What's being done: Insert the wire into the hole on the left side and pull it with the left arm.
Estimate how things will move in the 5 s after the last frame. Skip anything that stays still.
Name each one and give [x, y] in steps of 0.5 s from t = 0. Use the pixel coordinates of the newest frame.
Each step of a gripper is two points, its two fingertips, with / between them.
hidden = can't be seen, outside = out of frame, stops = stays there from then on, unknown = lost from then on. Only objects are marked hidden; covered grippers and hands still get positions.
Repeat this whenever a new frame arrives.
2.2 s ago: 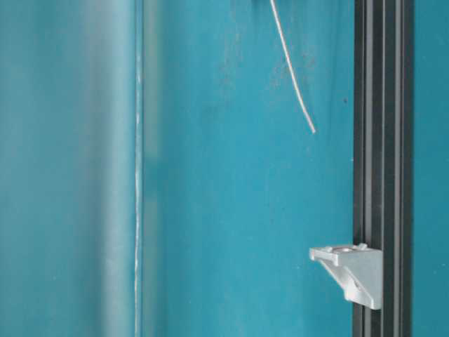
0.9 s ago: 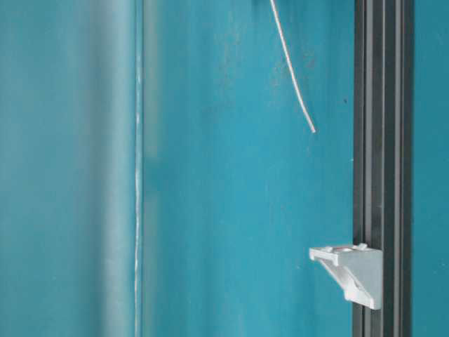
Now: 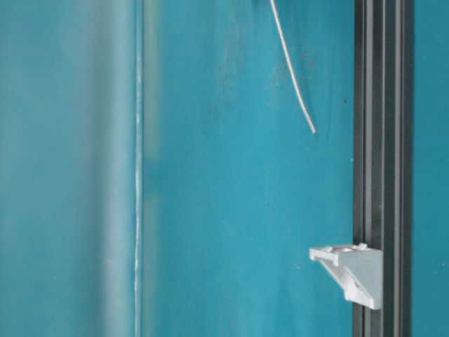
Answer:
thin white wire: [290, 66] [290, 66] [290, 66] [290, 66] [290, 66] [289, 66] [283, 68] [251, 69] [192, 58] [133, 46] [119, 37]
right gripper: outside [191, 18]/[226, 0] [220, 37]/[254, 16] [237, 49]/[272, 30] [250, 59]/[286, 42] [262, 67]/[295, 52] [276, 63]/[284, 57] [244, 64]/[251, 59] outside outside outside

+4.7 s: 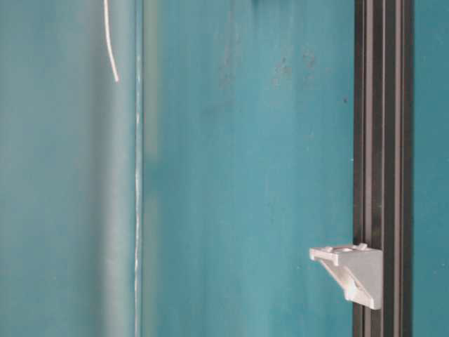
thin white wire: [109, 41] [127, 35] [170, 43] [240, 61] [305, 69] [320, 75] [335, 78] [345, 81] [350, 86] [351, 92] [353, 98]
right gripper: outside outside outside [237, 14]/[245, 10] [302, 26]/[311, 22] [317, 40]/[326, 36] [331, 48]/[342, 44] [342, 53]/[352, 50] [345, 60]/[356, 57] [347, 67]/[358, 65] [349, 75]/[359, 72]
left gripper: outside outside outside outside outside [282, 335]/[291, 336] [280, 328]/[290, 330] [282, 316]/[292, 319] [287, 310]/[297, 313] [291, 308]/[301, 311] [295, 305]/[305, 308]

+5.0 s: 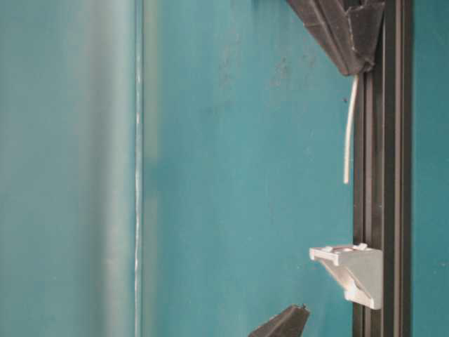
thin white wire: [353, 98] [358, 112] [356, 121] [356, 145] [356, 165] [356, 175] [353, 193] [347, 224] [346, 248] [347, 257] [347, 257]
right gripper: [349, 75]/[359, 72] [355, 90]/[366, 88] [353, 99]/[363, 96] [352, 124]/[363, 122] [352, 143]/[363, 141] [352, 152]/[363, 150] [349, 170]/[360, 168] [342, 202]/[352, 200] [342, 230]/[352, 227] [344, 240]/[354, 238] [344, 240]/[354, 238]
left gripper: [295, 305]/[305, 308] [295, 305]/[305, 308] [295, 304]/[304, 308] [295, 304]/[304, 308] [295, 304]/[305, 308] [295, 304]/[305, 308] [295, 304]/[305, 308] [295, 304]/[305, 308] [296, 304]/[307, 308] [305, 301]/[315, 305] [313, 289]/[325, 294]

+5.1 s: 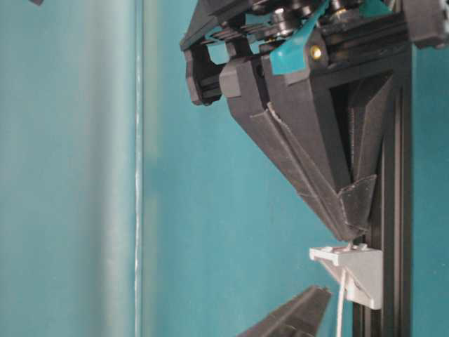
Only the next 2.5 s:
thin white wire: [347, 257] [347, 257] [349, 258] [353, 242] [364, 215] [367, 210]
right gripper: [344, 240]/[354, 238] [344, 241]/[354, 239] [346, 241]/[357, 239] [325, 219]/[389, 226] [316, 209]/[400, 220] [316, 209]/[400, 220]
left gripper: [315, 286]/[327, 291] [346, 311]/[363, 318] [351, 312]/[368, 319] outside outside outside

